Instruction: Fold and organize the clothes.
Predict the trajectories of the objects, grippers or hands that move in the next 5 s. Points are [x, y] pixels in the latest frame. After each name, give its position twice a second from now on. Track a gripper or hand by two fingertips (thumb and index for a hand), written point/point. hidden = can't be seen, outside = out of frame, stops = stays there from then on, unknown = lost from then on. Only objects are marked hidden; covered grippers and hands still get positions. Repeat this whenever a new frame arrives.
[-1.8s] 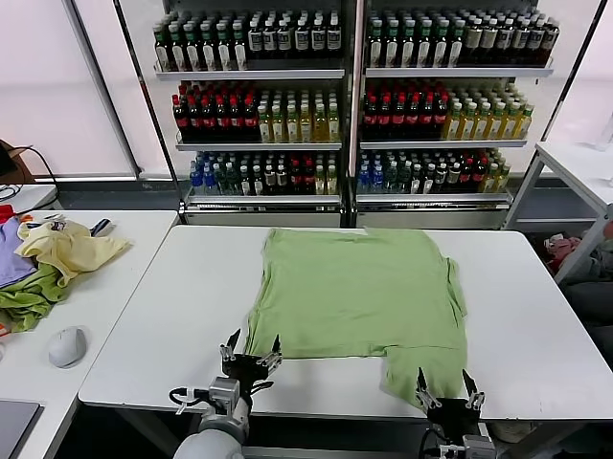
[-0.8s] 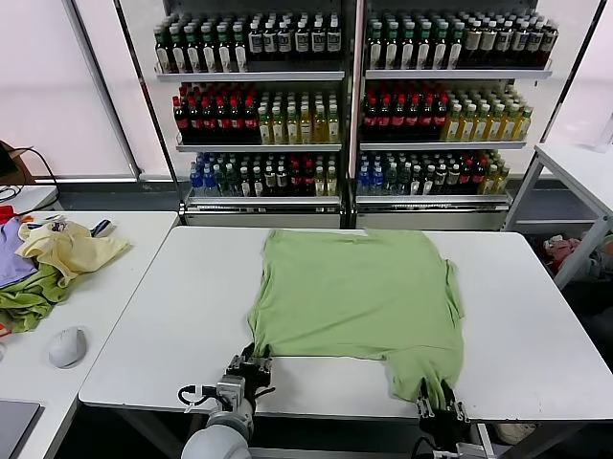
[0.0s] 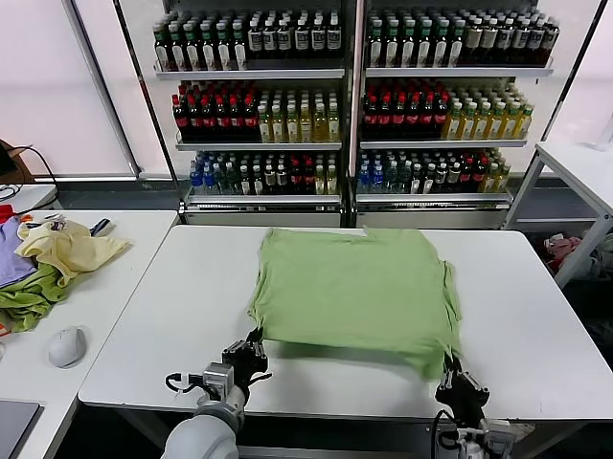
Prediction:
light green shirt: [357, 295] [356, 281] [355, 276] [354, 274] [354, 274] [353, 275] [352, 277] [350, 280] [352, 295] [355, 315] [357, 326]
human hand: outside outside [592, 194]/[605, 210] [590, 191]/[604, 208] [587, 195]/[601, 213] [585, 204]/[597, 221] [590, 212]/[601, 225] [596, 218]/[607, 228] outside outside outside
robot's left gripper: [258, 328]/[261, 329] [266, 304]/[269, 305] [273, 288]/[276, 288] [269, 281]/[271, 282] [250, 282]/[268, 287] [244, 285]/[277, 293] [259, 294]/[276, 297] [263, 302]/[265, 302] [257, 321]/[260, 321] [252, 357]/[259, 359] [232, 334]/[262, 338]
robot's right gripper: [450, 338]/[446, 337] [447, 297]/[443, 297] [431, 279]/[428, 279] [424, 278]/[412, 280] [458, 286]/[424, 289] [470, 306]/[434, 305] [452, 315]/[438, 314] [448, 319]/[444, 319] [461, 338]/[457, 338] [476, 344]/[462, 346] [484, 305]/[446, 308]

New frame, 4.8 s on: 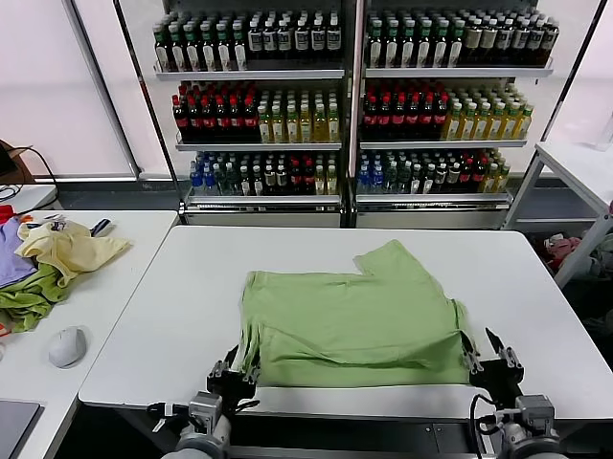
light green shirt: [357, 326] [357, 326] [357, 326] [357, 326] [356, 326] [355, 326] [355, 327] [355, 328] [357, 340] [354, 344] [354, 344]
human hand: outside outside outside [578, 168]/[553, 197] [575, 177]/[553, 207] [577, 182]/[559, 213] [586, 192]/[583, 215] [595, 202]/[606, 217] [600, 224]/[608, 232] [597, 222]/[601, 232] [603, 221]/[591, 247]
robot's left gripper: [236, 350]/[258, 353] [234, 306]/[270, 310] [244, 270]/[277, 274] [239, 270]/[270, 273] [247, 279]/[269, 280] [256, 288]/[260, 288] [259, 281]/[261, 281] [254, 278]/[256, 278] [256, 305]/[259, 305] [246, 315]/[262, 316] [227, 334]/[264, 334]
robot's right gripper: [487, 323]/[457, 327] [462, 278]/[424, 281] [435, 252]/[403, 255] [419, 247]/[390, 249] [406, 255]/[387, 256] [396, 260]/[393, 260] [402, 253]/[399, 253] [421, 259]/[419, 259] [437, 294]/[434, 294] [451, 313]/[430, 313] [461, 320]/[424, 320]

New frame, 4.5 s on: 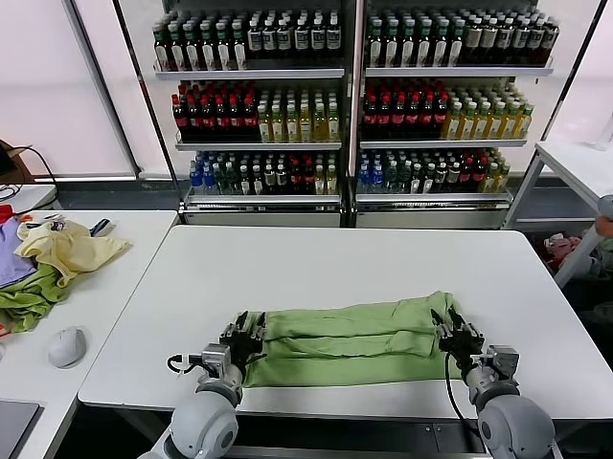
light green shirt: [354, 344] [354, 344] [336, 342] [292, 335] [274, 331] [294, 330] [309, 330] [309, 331] [309, 331] [309, 331] [304, 330]
human hand: [597, 222]/[601, 232] [603, 221]/[591, 247] [603, 214]/[589, 246] [593, 196]/[597, 221] [586, 186]/[602, 207] outside outside outside [602, 197]/[573, 218] [603, 204]/[583, 235] [585, 199]/[576, 231]
robot's left gripper: [246, 315]/[262, 316] [227, 334]/[264, 334] [236, 341]/[253, 341] [203, 323]/[206, 323] [176, 286]/[179, 285] [255, 284]/[258, 283] [316, 293]/[325, 290] [319, 300]/[349, 298] [245, 303]/[280, 303] [240, 318]/[266, 319] [255, 324]/[260, 324]
robot's right gripper: [451, 313]/[430, 313] [461, 320]/[424, 320] [461, 315]/[424, 315] [460, 308]/[423, 308] [458, 305]/[421, 305] [459, 301]/[422, 301] [458, 299]/[421, 299] [453, 299]/[417, 300] stops

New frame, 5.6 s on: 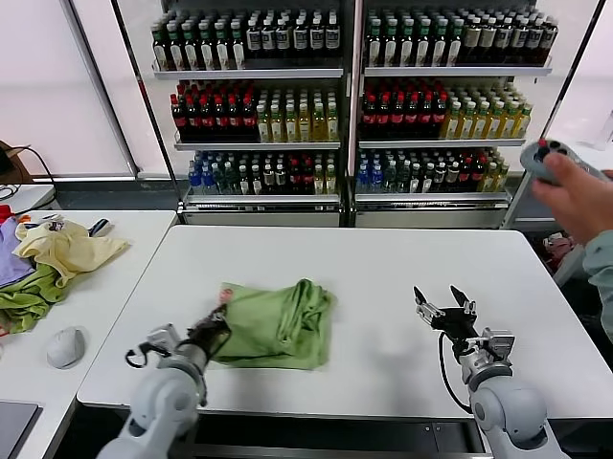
light green shirt: [274, 325] [257, 316] [240, 308] [258, 307] [299, 311] [299, 311] [299, 311] [323, 300] [339, 294] stops
robot's left gripper: [226, 309]/[228, 308] [141, 257]/[144, 256] [231, 269]/[233, 268] [324, 276]/[330, 275] [330, 270]/[358, 271] [262, 271]/[299, 272] [240, 278]/[279, 279] [238, 279]/[277, 280] [242, 273]/[282, 275] [238, 272]/[278, 276] [235, 276]/[276, 281]
robot's right gripper: [450, 289]/[414, 289] [443, 282]/[407, 283] [448, 280]/[412, 281] [449, 279]/[413, 279] [435, 280]/[399, 281] [381, 292]/[347, 293] [359, 292]/[336, 292] [363, 283]/[359, 283] [398, 264]/[383, 265] [435, 262]/[399, 266] [463, 276]/[421, 278]

